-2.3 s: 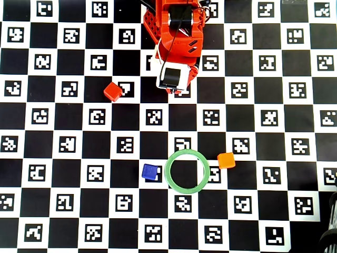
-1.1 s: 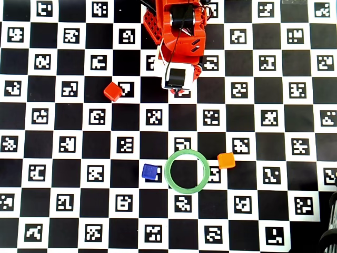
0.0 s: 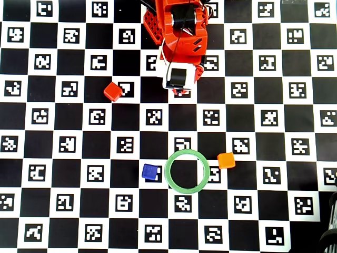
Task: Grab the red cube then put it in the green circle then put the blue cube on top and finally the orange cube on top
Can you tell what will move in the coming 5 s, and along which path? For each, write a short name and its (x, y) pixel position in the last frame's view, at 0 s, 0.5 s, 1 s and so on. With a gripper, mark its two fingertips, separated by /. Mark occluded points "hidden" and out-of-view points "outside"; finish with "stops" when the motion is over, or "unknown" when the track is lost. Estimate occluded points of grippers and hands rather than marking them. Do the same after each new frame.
red robot gripper: (181, 93)/(177, 93) (170, 96)/(167, 90) (144, 100)/(143, 88) (117, 105)/(119, 86) (117, 106)/(119, 86) (116, 108)/(118, 85) (116, 110)/(118, 85) (114, 112)/(117, 85) (110, 112)/(117, 86) (106, 113)/(117, 86) (103, 112)/(117, 87)

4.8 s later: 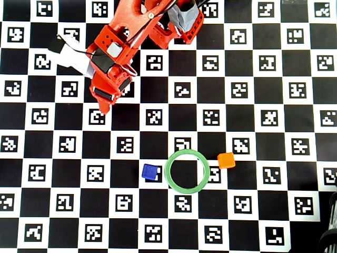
red robot gripper: (104, 113)/(117, 87) (100, 111)/(117, 86) (103, 107)/(117, 86) (108, 100)/(117, 86) (139, 121)/(145, 108) (177, 149)/(179, 135) (207, 173)/(205, 158) (204, 179)/(202, 163) (201, 184)/(200, 169) (197, 184)/(195, 169) (192, 184)/(191, 169)

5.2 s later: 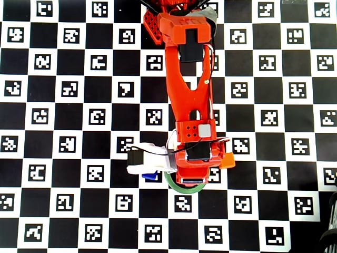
red robot gripper: (190, 184)/(189, 169) (189, 183)/(188, 168) (188, 182)/(187, 167) (187, 181)/(186, 164) (188, 188)/(186, 164) (188, 194)/(187, 163) (188, 188)/(187, 156) (161, 186)/(164, 154) (143, 190)/(148, 159) (146, 194)/(149, 163) (147, 196)/(151, 165)

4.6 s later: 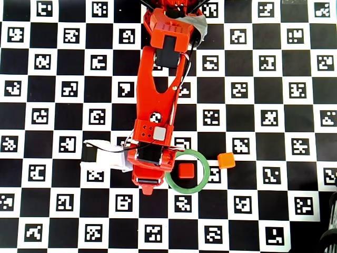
red robot gripper: (147, 195)/(151, 164) (146, 197)/(151, 165) (145, 197)/(151, 165) (144, 197)/(151, 165) (147, 188)/(151, 165) (149, 180)/(152, 165) (144, 178)/(146, 163) (176, 171)/(176, 155) (200, 173)/(198, 157) (196, 178)/(194, 163) (193, 182)/(191, 166)

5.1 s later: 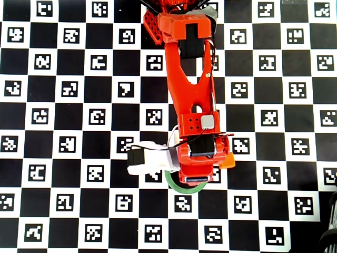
red robot gripper: (192, 182)/(191, 167) (191, 181)/(191, 166) (190, 180)/(190, 164) (190, 182)/(190, 163) (191, 189)/(190, 162) (201, 186)/(200, 155) (236, 177)/(236, 147) (225, 183)/(229, 153) (224, 185)/(227, 154) (225, 187)/(226, 154) (228, 189)/(225, 154)

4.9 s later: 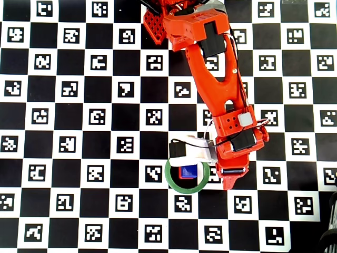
red robot gripper: (227, 189)/(225, 154) (229, 189)/(224, 154) (230, 186)/(225, 153) (228, 172)/(225, 153) (220, 174)/(218, 159) (205, 180)/(204, 164) (179, 184)/(181, 168) (189, 184)/(190, 168) (185, 184)/(187, 168) (188, 182)/(189, 166) (189, 181)/(190, 165)

